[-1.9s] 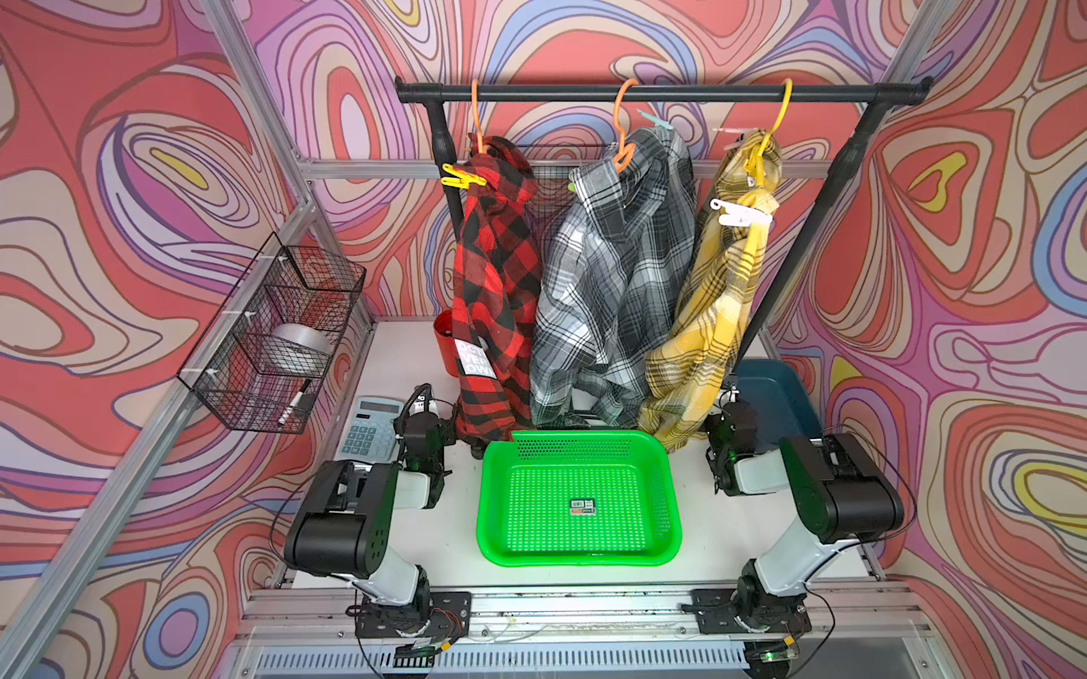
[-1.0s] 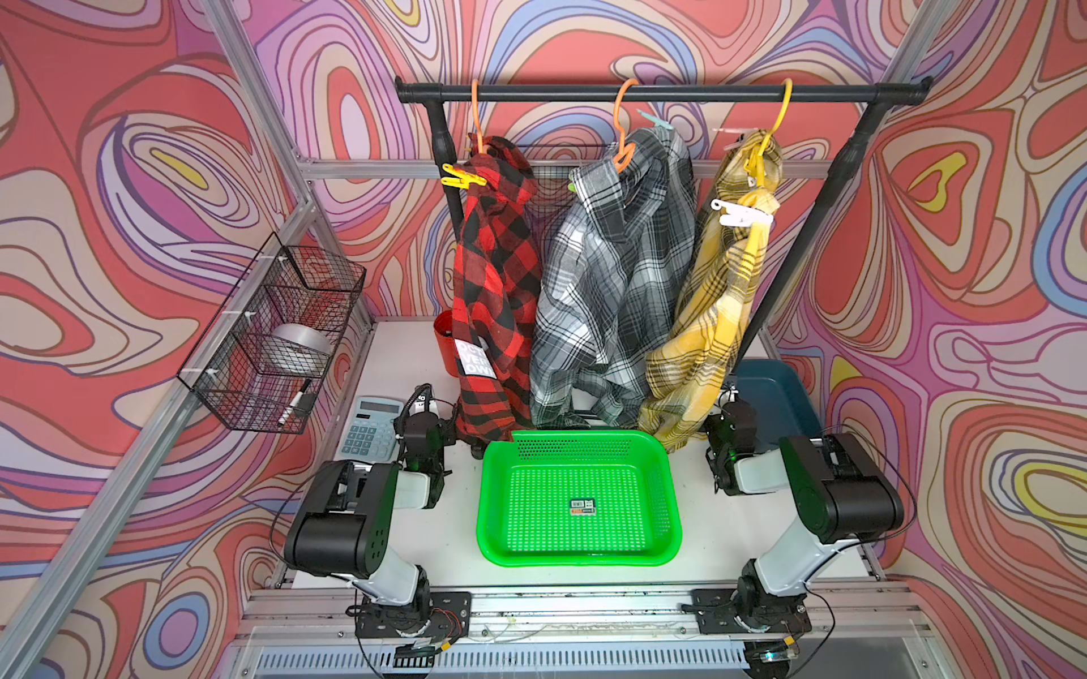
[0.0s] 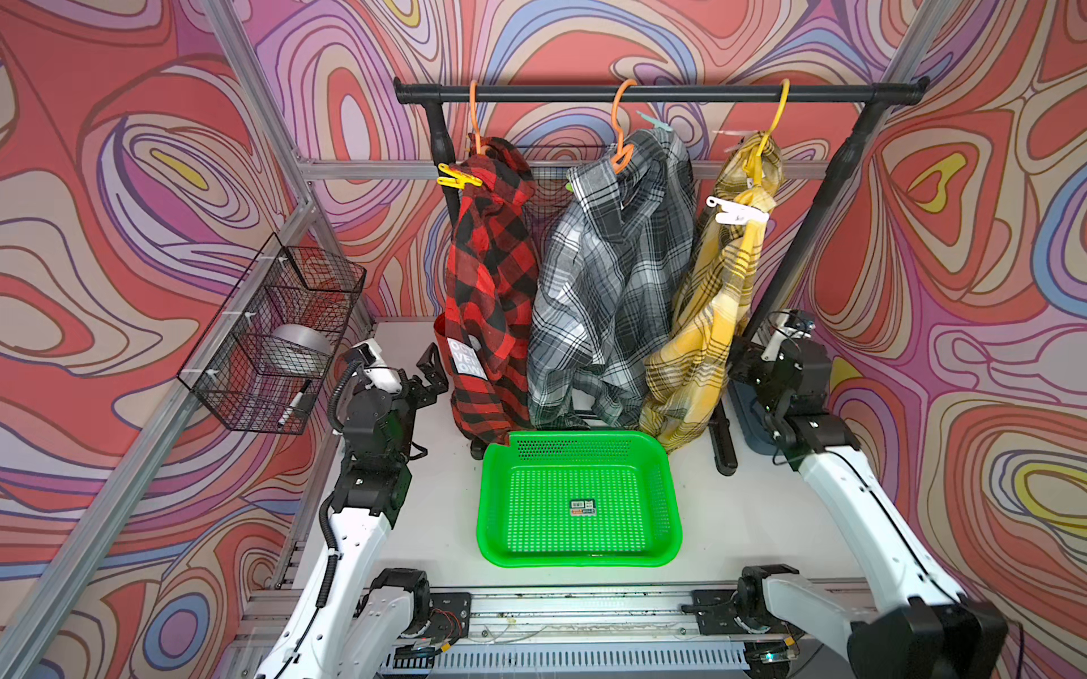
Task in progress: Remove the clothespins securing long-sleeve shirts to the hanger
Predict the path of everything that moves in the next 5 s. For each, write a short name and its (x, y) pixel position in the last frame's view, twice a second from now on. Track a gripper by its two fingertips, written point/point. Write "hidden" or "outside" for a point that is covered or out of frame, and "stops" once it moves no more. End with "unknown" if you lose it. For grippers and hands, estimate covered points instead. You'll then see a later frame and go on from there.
yellow plaid shirt: (713, 302) (713, 302) (713, 302) (700, 299) (661, 294) (647, 295) stops
grey plaid shirt: (610, 285) (610, 285) (610, 285) (606, 285) (583, 282) stops
robot's left gripper: (386, 362)/(430, 347) (439, 344)/(476, 342) (456, 342)/(488, 342) (454, 340)/(486, 339) (453, 333)/(486, 333) (457, 331)/(489, 332) (454, 331)/(486, 331) (452, 330)/(484, 329) (450, 325)/(483, 324) (461, 317)/(492, 318) (481, 310)/(510, 310)
robot's right gripper: (725, 335)/(768, 350) (745, 334)/(784, 335) (722, 323)/(745, 308) (640, 297)/(673, 276) (519, 323)/(566, 284) (523, 332)/(576, 300) (555, 359)/(616, 325) (447, 399)/(508, 342) (459, 312)/(524, 271) (463, 285)/(524, 255) (477, 281)/(530, 258)

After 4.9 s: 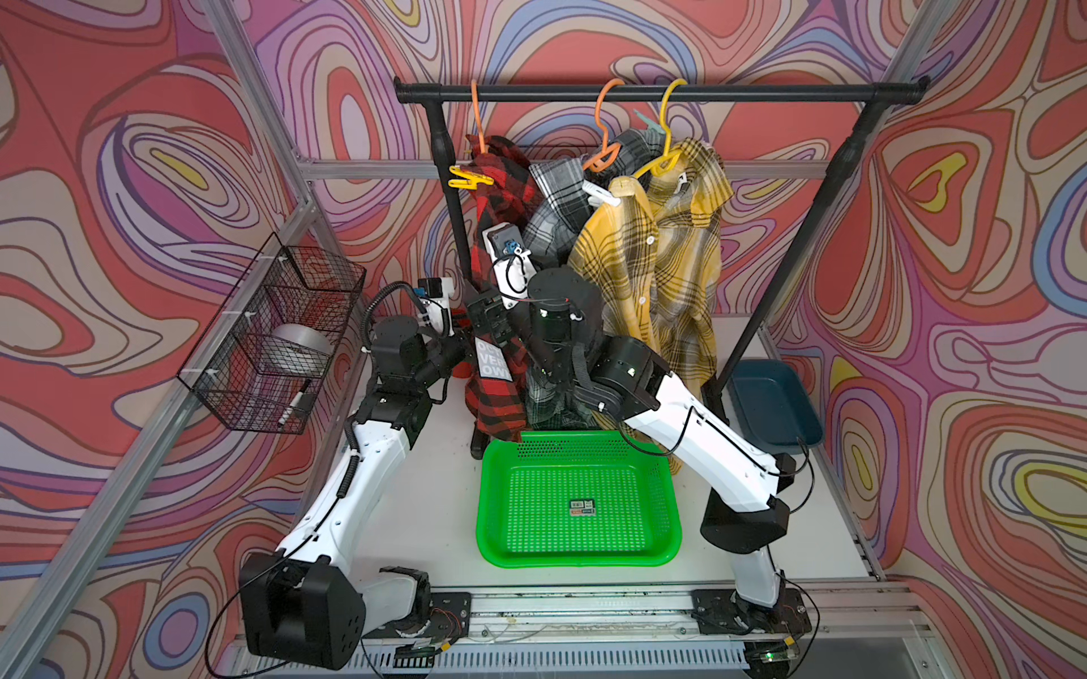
red plaid shirt: (499, 292) (505, 294) (511, 295) (511, 295) (511, 295) (510, 295) (509, 294) (508, 295) (508, 290) (515, 291) (521, 280)
orange hanger: (482, 144) (485, 144) (487, 144) (487, 144) (487, 144) (486, 144) (485, 144) (481, 143) (480, 132) (492, 133) (499, 109)
yellow clothespin: (469, 177) (476, 177) (482, 177) (484, 177) (484, 177) (485, 176) (485, 175) (482, 171) (481, 159) (495, 158) (505, 136)
yellow clothespin: hidden hidden hidden hidden hidden hidden hidden hidden hidden (465, 154) (460, 125)
grey plaid shirt: (577, 280) (585, 280) (593, 280) (593, 280) (593, 280) (593, 280) (593, 280) (593, 280) (593, 280) (597, 280) (602, 280)
robot's left gripper: (481, 314)/(510, 315) (487, 306)/(515, 304) (521, 303)/(549, 305) (518, 312)/(546, 312) (516, 312)/(545, 312) (510, 314)/(540, 314) (489, 326)/(523, 326) (468, 332)/(504, 330) stops
robot's right gripper: (469, 280)/(523, 256) (503, 270)/(558, 249) (483, 267)/(542, 242) (492, 250)/(558, 227) (486, 246)/(533, 229) (507, 233)/(533, 225) (513, 231)/(523, 228) (507, 221)/(517, 217) (508, 203)/(518, 199) (523, 211)/(533, 206) (534, 180)/(546, 175)

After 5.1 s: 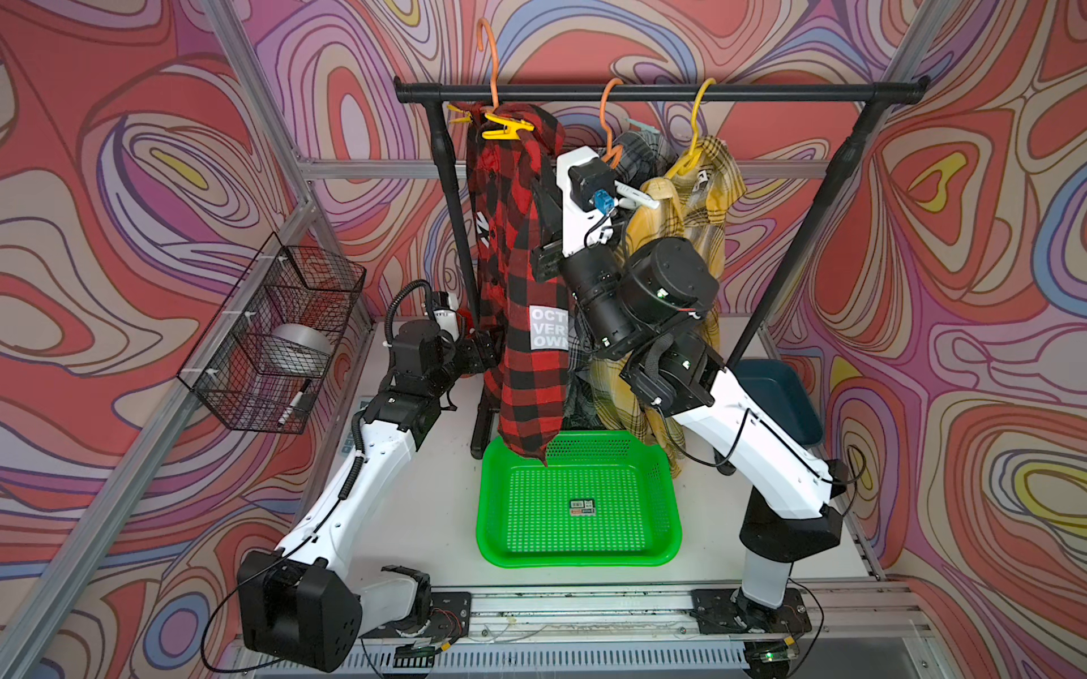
red plaid shirt: (521, 275) (535, 299) (550, 319) (564, 324) (554, 339) (547, 334) (532, 323) (517, 311) (505, 306) (514, 326) (524, 339)
orange hanger: (499, 100) (511, 156) (518, 188) (533, 199) (518, 207) (510, 209) (492, 187) (474, 165) (460, 157) (467, 190) (488, 200)
yellow clothespin: (506, 127) (530, 177) (549, 210) (569, 222) (549, 231) (540, 233) (528, 213) (516, 194) (505, 187) (509, 218) (523, 223)
yellow clothespin: (459, 115) (467, 158) (470, 194) (477, 205) (465, 216) (457, 217) (431, 195) (405, 174) (383, 165) (395, 199) (423, 209)
yellow plaid shirt: (668, 295) (671, 295) (678, 295) (684, 295) (701, 292) stops
grey plaid shirt: (603, 280) (608, 280) (613, 280) (623, 280) stops
black clothes rack: (645, 255) (645, 255) (645, 255) (654, 255) (696, 246) stops
robot's left gripper: (465, 333)/(501, 330) (463, 334)/(497, 328) (472, 321)/(505, 315) (480, 307)/(505, 302) (502, 296)/(504, 296) (498, 296)/(499, 296) (487, 277)/(488, 277) (468, 240)/(469, 240) (488, 247)/(489, 247) (516, 283)/(517, 283) (460, 324)/(502, 331)
robot's right gripper: (535, 179)/(546, 175) (559, 226)/(570, 221) (586, 260)/(595, 254) (607, 272)/(616, 266) (588, 278)/(597, 272) (579, 279)/(588, 273) (540, 264)/(548, 257) (543, 230)/(551, 222) (554, 241)/(562, 233) (556, 270)/(564, 263) (566, 269)/(574, 262)

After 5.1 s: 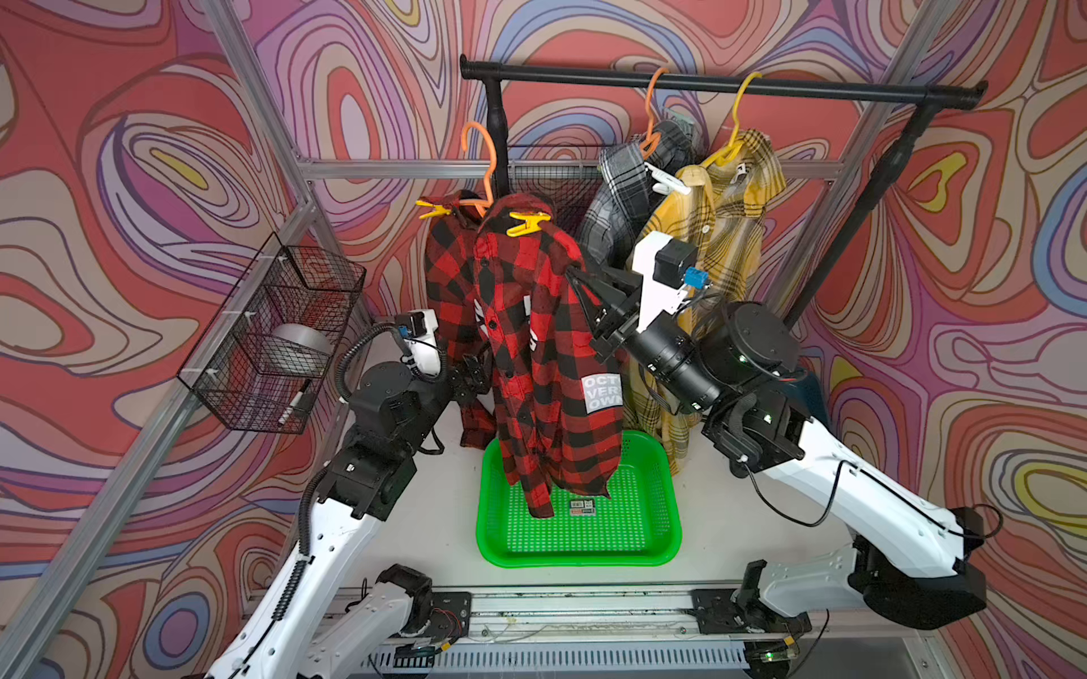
red plaid shirt: (527, 341) (542, 345) (537, 353) (533, 354) (530, 346) (548, 379) (571, 425) (573, 451) (576, 454) (575, 456) (570, 462)
orange hanger: (494, 200) (520, 209) (502, 219) (496, 223) (486, 219) (500, 262) (520, 318) (532, 351) (543, 359) (541, 366) (528, 379)
yellow clothespin: (528, 222) (547, 222) (533, 234) (531, 238) (523, 233) (535, 270) (552, 320) (558, 356) (566, 366) (563, 373) (552, 385)
yellow clothespin: (431, 209) (469, 217) (448, 233) (438, 238) (422, 237) (440, 280) (468, 335) (486, 361) (501, 365) hidden hidden
robot's left gripper: (449, 339)/(492, 340) (426, 365)/(464, 352) (449, 358)/(483, 345) (465, 335)/(466, 335) (473, 308)/(474, 308) (508, 314)/(509, 315) (560, 391)/(561, 392) (542, 423)/(547, 423) (479, 421)/(509, 419) (503, 369)/(527, 368) (522, 346)/(538, 346)
robot's right gripper: (568, 268)/(576, 262) (582, 264)/(589, 259) (571, 273)/(578, 267) (570, 279)/(576, 273) (567, 275)/(574, 269) (575, 263)/(581, 257) (597, 335)/(602, 329) (591, 387)/(596, 382) (599, 394)/(604, 390) (596, 400)/(600, 395) (587, 411)/(591, 406)

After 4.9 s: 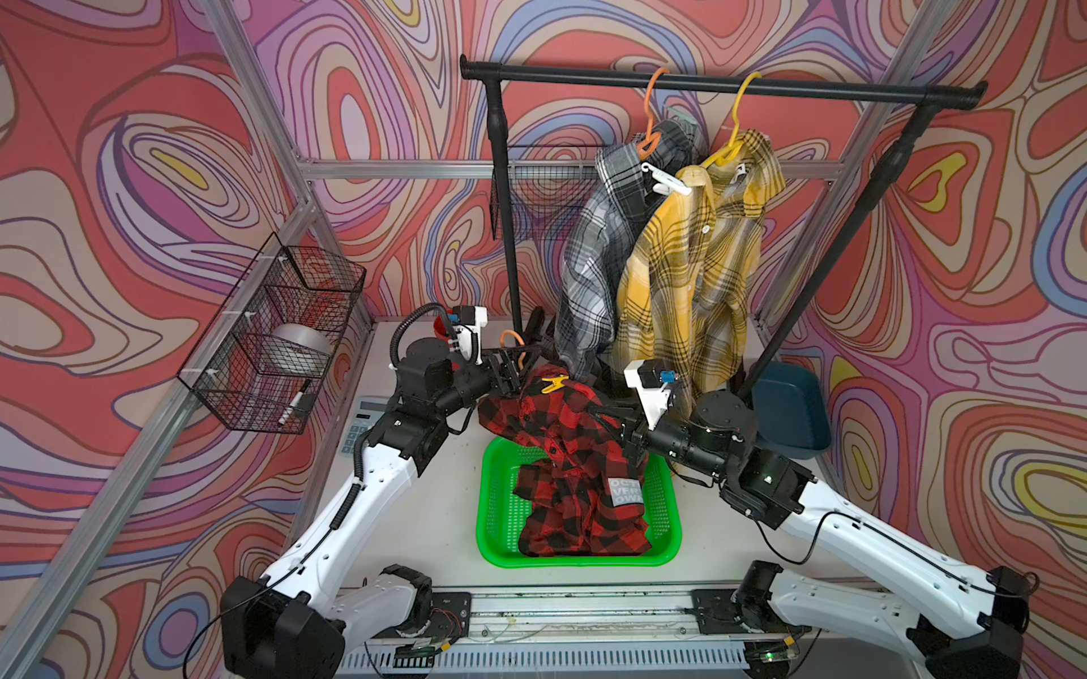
orange hanger: (530, 377) (523, 384) (516, 380) (516, 380) (516, 379) (516, 377) (513, 375) (506, 379) stops
yellow clothespin: hidden (482, 401) (476, 392) (474, 392) (473, 392) (471, 392) (466, 393) (454, 399) stops
robot's right gripper: (590, 409)/(594, 404) (584, 411)/(589, 406) (573, 400)/(597, 374) (610, 311)/(651, 286) (662, 274)/(698, 267) (657, 353)/(672, 335) (603, 394)/(615, 364) (556, 413)/(567, 388) (538, 408)/(547, 387) (529, 406)/(538, 387) (526, 398)/(538, 374)

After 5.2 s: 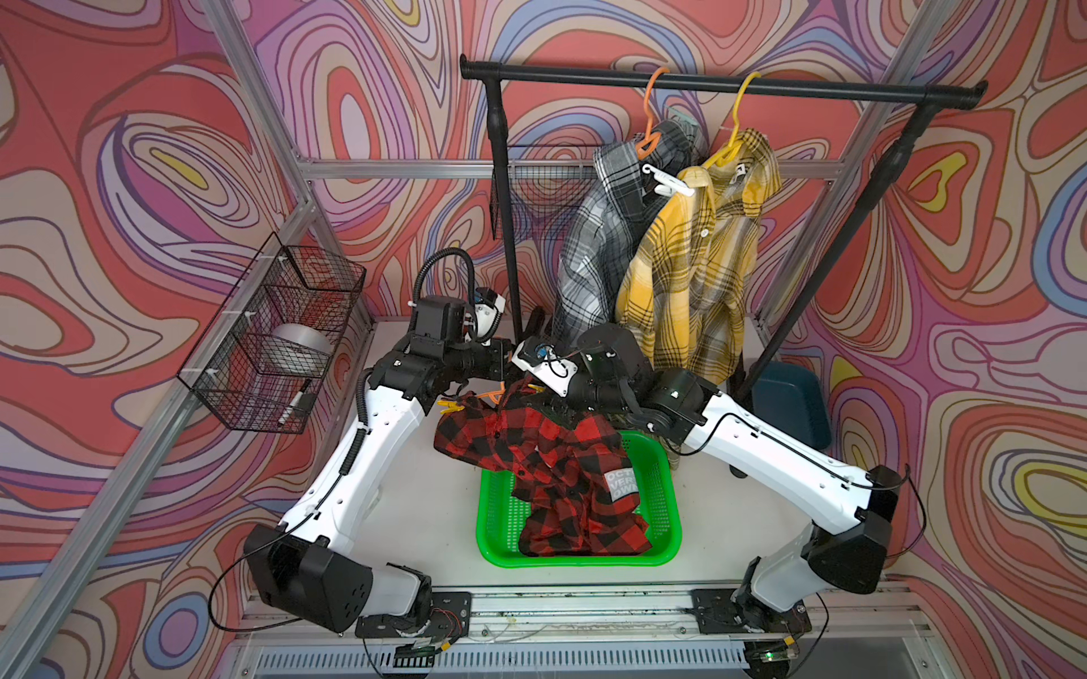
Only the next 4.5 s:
yellow clothespin: (538, 389) (540, 392) (554, 397) (632, 390) (719, 409) (774, 426) (780, 426) stops
robot's right gripper: (522, 401)/(534, 377) (526, 388)/(530, 381) (534, 384)/(537, 379) (623, 371)/(627, 367) (733, 378)/(739, 379) (782, 407)/(786, 409) (779, 405)/(795, 416) (781, 369)/(810, 389) (767, 350)/(791, 367) (770, 329)/(794, 344)

